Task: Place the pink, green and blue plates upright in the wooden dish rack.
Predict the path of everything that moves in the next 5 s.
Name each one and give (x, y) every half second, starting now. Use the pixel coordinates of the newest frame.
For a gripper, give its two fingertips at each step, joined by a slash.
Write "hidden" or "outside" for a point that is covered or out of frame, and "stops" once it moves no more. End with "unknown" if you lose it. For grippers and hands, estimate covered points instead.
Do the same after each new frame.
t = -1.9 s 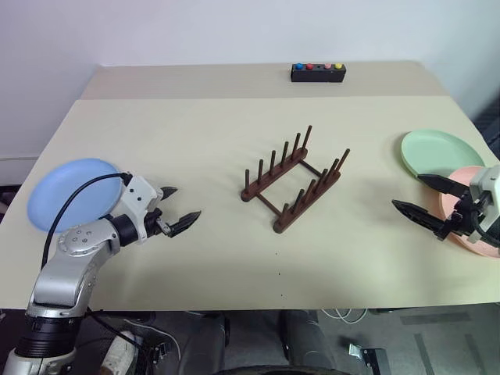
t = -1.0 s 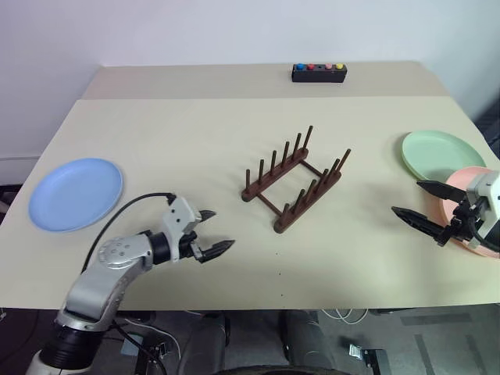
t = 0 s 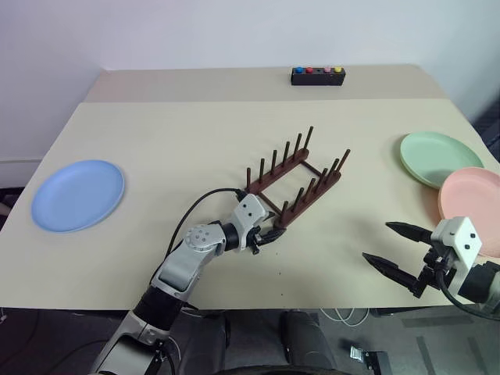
wooden dish rack: (293, 183) (297, 184) (311, 189) (321, 192) (323, 192) (323, 192) (323, 192) (322, 187) (319, 182) (319, 180) (319, 178)
left gripper: (277, 214)/(286, 230) (266, 217)/(273, 227) (268, 210)/(272, 224) (276, 211)/(278, 224) (268, 197)/(273, 223) (263, 224)/(265, 231) (278, 228)/(278, 230) (278, 218)/(278, 220) (274, 218)/(274, 220) (269, 222)/(269, 224) (264, 226)/(264, 229)
right gripper: (385, 223)/(362, 253) (371, 219)/(350, 248) (372, 225)/(349, 252) (375, 231)/(350, 257) (373, 233)/(356, 251) (374, 237)/(370, 242) (370, 229)/(368, 232) (364, 219)/(362, 222) (380, 211)/(370, 218) (412, 206)/(389, 220) (444, 200)/(407, 223)

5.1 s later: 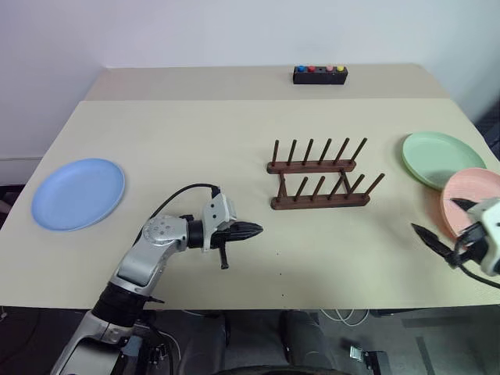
pink plate: (482, 212) (483, 209) (485, 207) (453, 154) (370, 100) (363, 116) (374, 117) (376, 127) (376, 139) (376, 149) (372, 148)
left gripper: (262, 227)/(263, 230) (268, 231)/(268, 233) (272, 233)/(273, 236) (273, 231)/(274, 234) (272, 227)/(273, 230) stops
right gripper: (451, 199)/(411, 223) (463, 212)/(436, 225) (458, 222)/(447, 227) (434, 183)/(429, 186) (373, 123)/(370, 127) (374, 133)/(370, 136) (387, 129)/(384, 131) (415, 121)/(411, 124) (448, 111)/(444, 116) (477, 116)/(472, 120) (456, 144)/(451, 148)

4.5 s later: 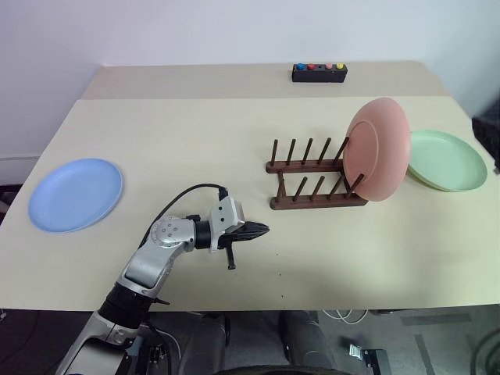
green plate: (443, 160) (450, 155) (456, 149) (435, 103) (397, 27) (341, 88) (338, 108) (337, 121) (335, 144) (334, 150) (334, 150)
left gripper: (269, 227)/(270, 230) (269, 227)/(270, 230) (269, 227)/(270, 230) (270, 227)/(270, 229) (270, 226)/(270, 228) (259, 204)/(259, 206) (256, 204)/(256, 206) (255, 205)/(255, 207) (256, 206)/(256, 208) (256, 206)/(256, 209) (251, 201)/(253, 206)
right gripper: (477, 116)/(472, 120) (456, 144)/(451, 148) (434, 172)/(431, 176) (412, 141)/(409, 145) (384, 79)/(379, 85) (343, 133)/(338, 135) (344, 143)/(339, 146) (345, 148)/(341, 152) (350, 139)/(336, 162) (355, 123)/(335, 155) (359, 81)/(330, 132)

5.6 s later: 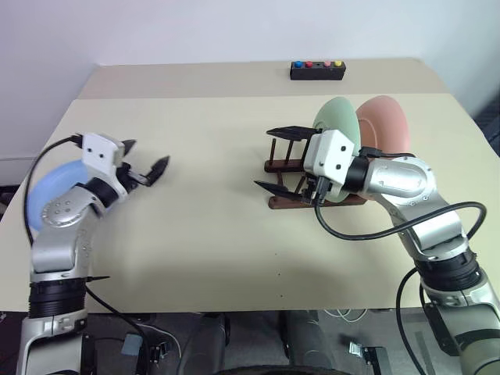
blue plate: (75, 195) (73, 195) (79, 189) (137, 140) (209, 84) (262, 66) (264, 73) (264, 73) (244, 45) (277, 82) (284, 105)
left gripper: (136, 141)/(170, 155) (50, 164)/(77, 168) (40, 191)/(44, 196) (89, 142)/(92, 144) (151, 73)/(155, 72) (198, 46)/(203, 46) (202, 48)/(209, 49) (104, 39)/(145, 19) (147, 127)/(183, 137) (223, 186)/(245, 213) (228, 189)/(247, 218)
right gripper: (266, 132)/(253, 181) (262, 139)/(250, 185) (263, 143)/(251, 188) (266, 139)/(254, 184) (266, 124)/(255, 169) (266, 106)/(257, 146) (261, 130)/(263, 138) (260, 130)/(262, 138) (250, 95)/(237, 103) (280, 113)/(273, 118) (285, 129)/(279, 132)

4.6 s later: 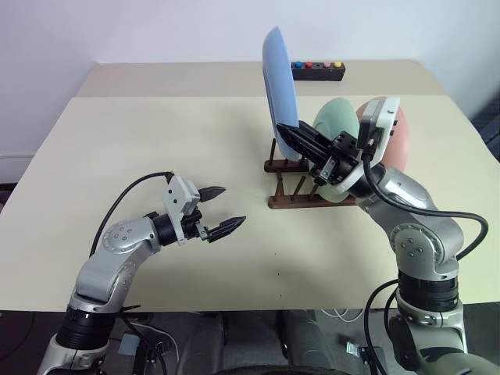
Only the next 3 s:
blue plate: (281, 94) (285, 108) (291, 136) (293, 152) stops
left gripper: (227, 188)/(246, 217) (228, 190)/(248, 218) (229, 190)/(248, 219) (229, 190)/(249, 219) (232, 189)/(251, 218) (230, 186)/(250, 214) (210, 186)/(230, 210)
right gripper: (282, 121)/(277, 125) (285, 130)/(280, 134) (295, 132)/(277, 145) (300, 126)/(271, 149) (308, 109)/(278, 141) (357, 97)/(322, 138) (437, 148)/(400, 179)

